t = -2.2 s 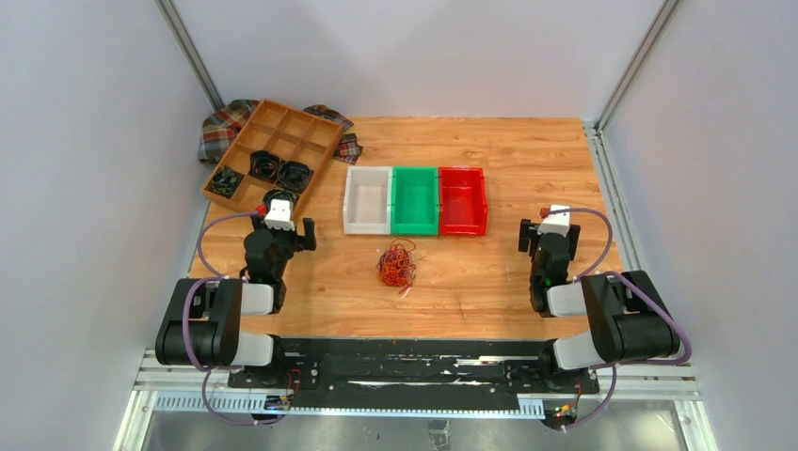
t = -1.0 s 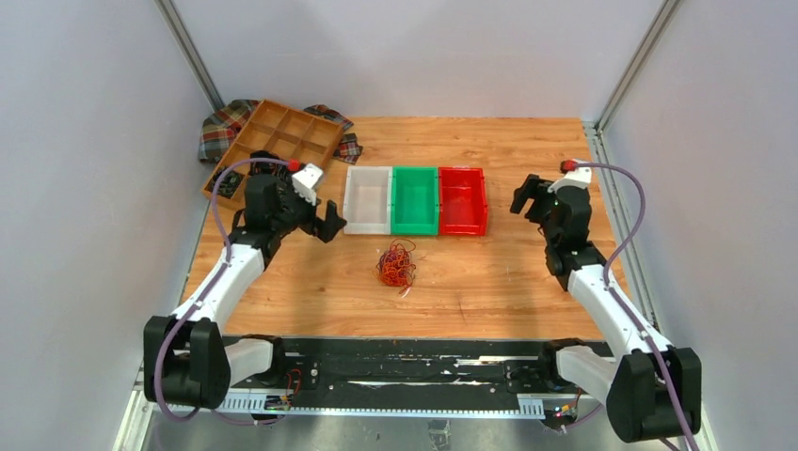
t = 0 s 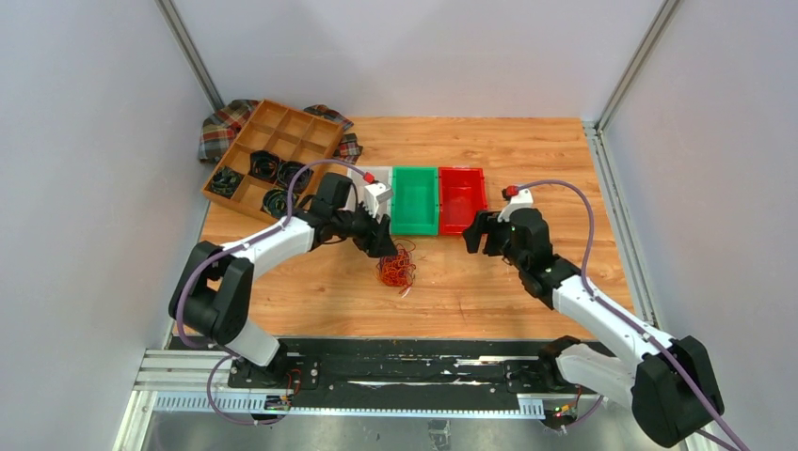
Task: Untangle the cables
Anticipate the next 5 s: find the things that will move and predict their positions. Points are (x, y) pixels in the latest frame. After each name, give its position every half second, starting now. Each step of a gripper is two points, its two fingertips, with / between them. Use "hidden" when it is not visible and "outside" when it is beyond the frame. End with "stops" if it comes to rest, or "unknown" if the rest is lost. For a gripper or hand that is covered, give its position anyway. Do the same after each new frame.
orange and purple cable tangle: (397, 265) (397, 265) (390, 257) (380, 265) (371, 270) (378, 269) (378, 274) (377, 277) (371, 279) (380, 290) (379, 291)
red cable: (397, 265) (397, 265) (390, 256) (380, 263) (371, 268) (376, 268) (377, 271) (376, 274) (371, 277) (377, 280) (377, 252)
red cable: (397, 265) (397, 265) (390, 257) (380, 265) (371, 270) (377, 269) (377, 275) (376, 278) (370, 280) (379, 292) (378, 293)
robot's left gripper: (388, 242)/(398, 253) (395, 244)/(395, 244) (386, 235)/(386, 235) (382, 243)/(382, 243) (382, 244)/(382, 244) (378, 243)/(378, 243) (377, 244)/(377, 244) (377, 245)/(377, 245) (378, 245)/(378, 245) (378, 231)/(378, 231) (372, 203)/(372, 203)
robot's right gripper: (463, 233)/(489, 230) (451, 244)/(472, 238) (416, 243)/(440, 229) (386, 245)/(407, 228) (380, 248)/(401, 234) (413, 266)/(433, 257) (407, 247)/(431, 229) (377, 251)/(399, 231) (367, 251)/(388, 232) (375, 258)/(397, 243) (396, 271)/(418, 260)

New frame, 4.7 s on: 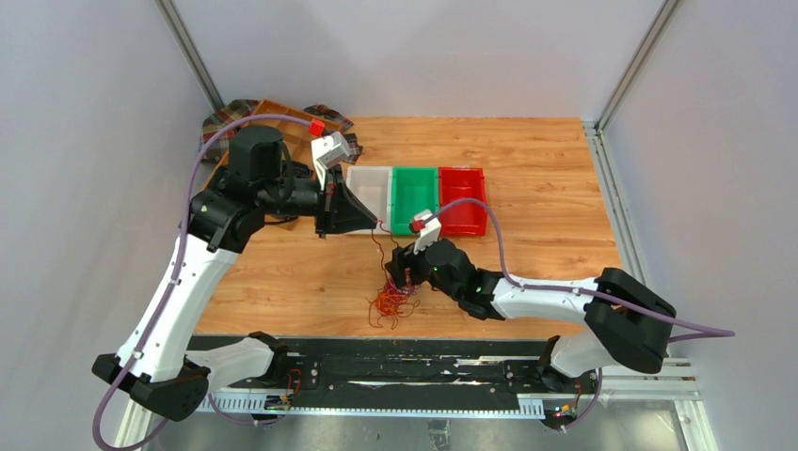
orange and purple cable tangle: (393, 300) (365, 282) (343, 267) (368, 270) (397, 300) (383, 285) (382, 280) (393, 284) stops
red cable: (388, 282) (367, 223) (351, 173) (363, 180) (374, 191) (369, 188) (323, 155) (259, 112) (351, 144) (362, 166) (362, 165)
red cable: (391, 303) (364, 284) (342, 267) (368, 270) (397, 297) (383, 282) (381, 276) (391, 279) stops
robot's left gripper: (377, 223)/(377, 223) (356, 163)/(356, 163) (312, 94)/(312, 94) (329, 119)/(329, 119) (342, 137)/(342, 137) (339, 139)/(339, 139) (290, 85)/(290, 85) (193, 14)/(193, 14) (329, 103)/(329, 103) (351, 110)/(351, 110) (353, 105)/(353, 105)
robot's right gripper: (386, 264)/(408, 251) (403, 274)/(425, 263) (413, 281)/(435, 271) (380, 240)/(402, 221) (360, 255)/(377, 237) (362, 269)/(371, 261) (382, 283)/(391, 276) (399, 290)/(409, 283) (404, 272)/(424, 258) (415, 257)/(437, 245) (418, 256)/(440, 245)

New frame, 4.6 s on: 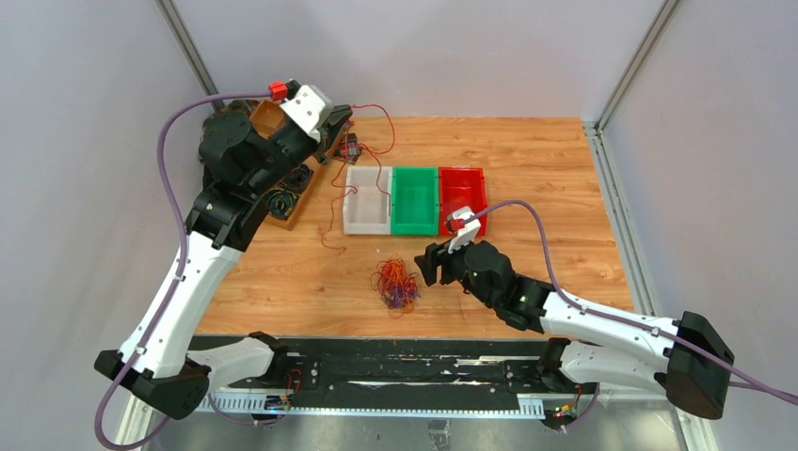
red cable: (360, 169) (362, 164) (366, 159) (378, 151) (370, 146) (371, 182) (363, 182) (360, 182) (370, 181) (370, 191) (372, 194)
robot's left gripper: (352, 110)/(352, 110) (353, 104)/(353, 104) (358, 104)/(358, 104) (364, 94)/(364, 94) (361, 76)/(361, 76) (359, 144)/(359, 144) (327, 133)/(327, 133) (335, 138)/(335, 138) (364, 158)/(364, 158) (364, 175)/(364, 175) (368, 192)/(368, 192)
robot's right gripper: (416, 257)/(438, 245) (419, 256)/(441, 245) (422, 256)/(444, 246) (424, 258)/(446, 247) (425, 258)/(447, 247) (430, 258)/(451, 248) (429, 259)/(451, 250) (429, 261)/(450, 251) (430, 258)/(452, 249) (436, 254)/(458, 246) (439, 256)/(461, 249)

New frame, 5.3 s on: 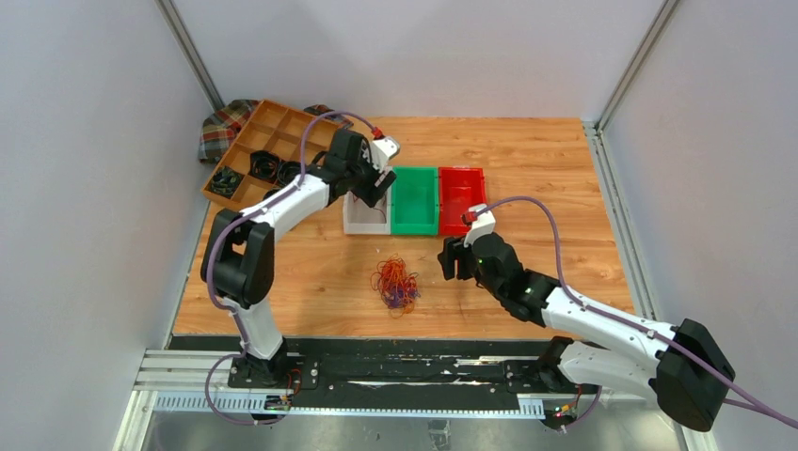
orange and purple cable tangle: (395, 284) (395, 284) (395, 284) (394, 284) (386, 281) (385, 281) (381, 276) (395, 280) (399, 279) (393, 285) (390, 287)
red cable: (394, 279) (394, 279) (394, 279) (393, 279) (384, 275) (383, 275) (378, 270) (393, 268) (389, 236) (370, 226) (364, 219)
robot's left gripper: (364, 177)/(383, 195) (363, 198)/(382, 223) (382, 254)/(390, 266) (385, 265)/(385, 265) (382, 251)/(382, 251) (382, 247)/(382, 247) (381, 241)/(381, 241) (382, 219)/(382, 219) (371, 170)/(371, 170) (353, 128)/(353, 128) (351, 123)/(351, 123)
robot's right gripper: (440, 255)/(461, 248) (437, 255)/(458, 247) (439, 267)/(458, 259) (438, 275)/(456, 267) (408, 258)/(428, 248) (383, 252)/(402, 240) (374, 243)/(393, 234) (389, 256)/(407, 248) (405, 272)/(422, 266) (415, 277)/(432, 271) (372, 252)/(391, 233)

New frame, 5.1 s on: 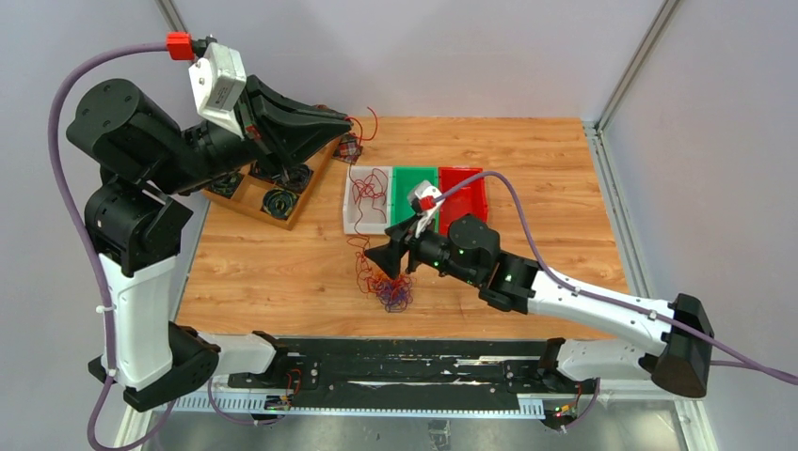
red cable: (364, 218) (363, 201) (318, 174) (312, 167) (312, 167) (314, 170) (314, 170) (316, 167) (331, 157) (380, 143) (403, 145)
robot's left gripper: (350, 121)/(350, 121) (338, 102)/(338, 102) (247, 39)/(247, 39) (232, 27)/(232, 27) (233, 27)/(233, 27) (245, 32)/(245, 32) (239, 30)/(239, 30) (232, 33)/(232, 33) (239, 52)/(239, 52) (283, 73)/(283, 73) (364, 105)/(364, 105)
robot's right gripper: (366, 250)/(384, 231) (352, 247)/(366, 235) (375, 275)/(386, 267) (371, 271)/(388, 256) (357, 276)/(369, 259) (352, 263)/(354, 261) (347, 286)/(360, 268) (358, 273)/(359, 272) (376, 184)/(377, 184) (413, 127)/(414, 126) (436, 131)/(436, 131)

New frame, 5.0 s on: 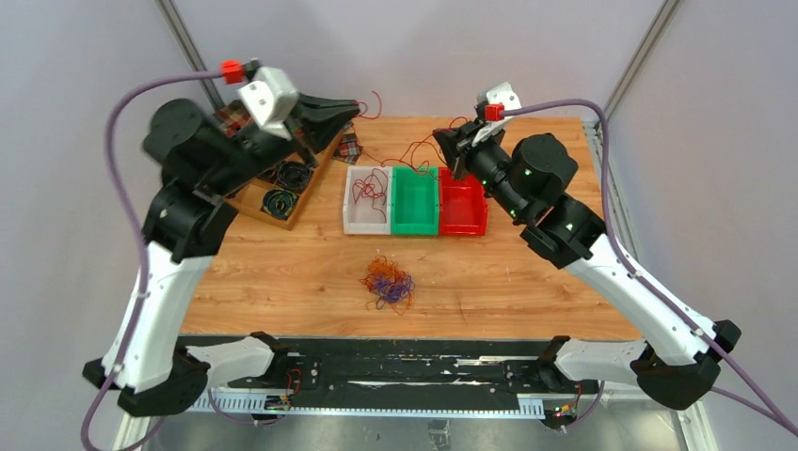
red cable: (403, 145) (421, 165) (383, 173) (366, 181) (362, 188) (365, 188) (362, 195) (361, 198) stops
robot's left gripper: (362, 105)/(362, 105) (411, 140)/(411, 140) (370, 136)/(370, 136) (365, 134)/(365, 134) (365, 134)/(365, 134) (380, 136)/(380, 136) (375, 171)/(375, 171) (380, 185)/(380, 185) (370, 178)/(386, 195) (325, 157)/(350, 175) (324, 206)/(340, 214)
robot's right gripper: (435, 131)/(436, 130) (433, 155)/(434, 155) (380, 160)/(381, 160) (357, 179)/(360, 179) (378, 187)/(392, 185) (409, 200)/(429, 197) (425, 210)/(447, 207) (428, 209)/(450, 207) (433, 214)/(454, 212) (431, 216)/(452, 213) (430, 220)/(451, 217)

